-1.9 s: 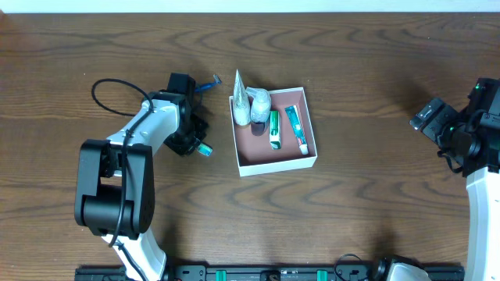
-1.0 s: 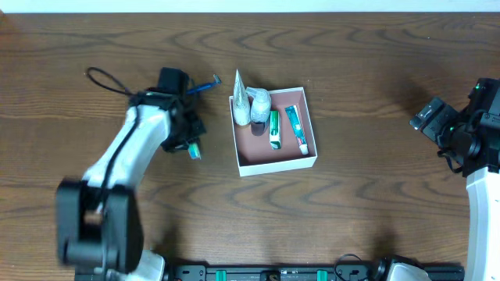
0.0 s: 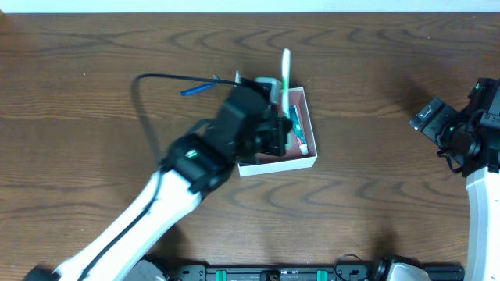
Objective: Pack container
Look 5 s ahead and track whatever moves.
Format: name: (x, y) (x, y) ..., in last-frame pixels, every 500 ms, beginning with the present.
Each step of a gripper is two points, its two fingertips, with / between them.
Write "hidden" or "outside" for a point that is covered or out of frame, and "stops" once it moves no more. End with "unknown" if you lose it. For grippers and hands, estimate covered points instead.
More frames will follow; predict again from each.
green and white toothbrush: (286, 99) (293, 113) (289, 121) (290, 133) (289, 119) (289, 113) (290, 111) (290, 108) hidden hidden hidden
robot's left gripper: (292, 123)/(293, 123) (298, 133)/(299, 133) (295, 140)/(295, 140) (297, 152)/(298, 152) (291, 140)/(292, 140) (280, 129)/(281, 129) (283, 131)/(284, 131) (290, 128)/(291, 128) (292, 139)/(295, 139) (288, 140)/(296, 141) (292, 130)/(301, 132)

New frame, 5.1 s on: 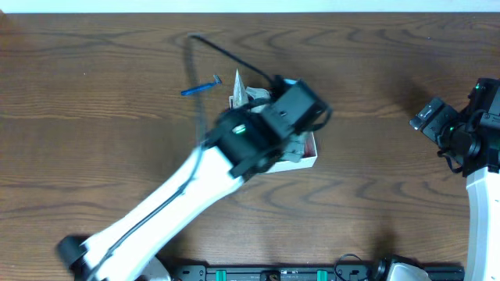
blue razor: (202, 87) hidden hidden (202, 87) (202, 87) (202, 87) (202, 87) (201, 88) (199, 94) (184, 55) (249, 56)
robot's left gripper: (281, 130)/(292, 133) (182, 94)/(221, 93) (150, 49)/(194, 43) (160, 54)/(198, 59) (177, 73)/(207, 81) (183, 77)/(209, 85) (188, 85)/(207, 90) (195, 93)/(200, 95) (196, 102)/(197, 102) (184, 62)/(185, 62) (250, 67)/(251, 67)

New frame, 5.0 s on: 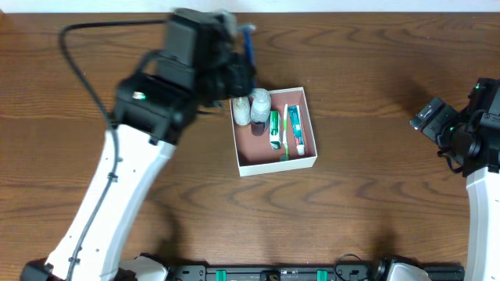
blue razor: (249, 56) hidden hidden hidden (286, 126) stops
robot's left gripper: (250, 67)/(251, 67) (294, 99)/(295, 99) (292, 114)/(293, 114) (298, 122)/(299, 122) (291, 122)/(305, 122) (293, 109)/(308, 110) (153, 122)/(211, 126) (54, 178)/(119, 175) (43, 210)/(102, 198) (83, 169)/(121, 149) (112, 147)/(155, 145)

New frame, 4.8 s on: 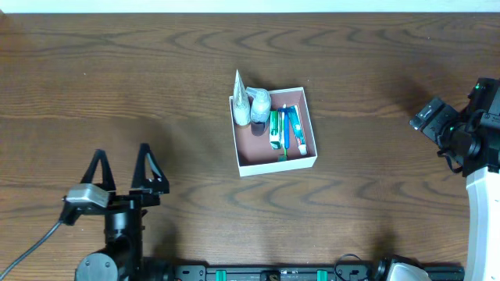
robot's left gripper: (101, 148)/(143, 143) (125, 149)/(167, 147) (139, 159)/(176, 156) stops
robot's right gripper: (422, 113)/(455, 142) (422, 113)/(455, 142) (422, 113)/(455, 142) (422, 113)/(455, 142) (422, 113)/(455, 142) (411, 129)/(450, 153) (386, 166)/(423, 180) (353, 160)/(394, 153) (354, 164)/(395, 158) (360, 158)/(403, 152) (361, 159)/(404, 154)

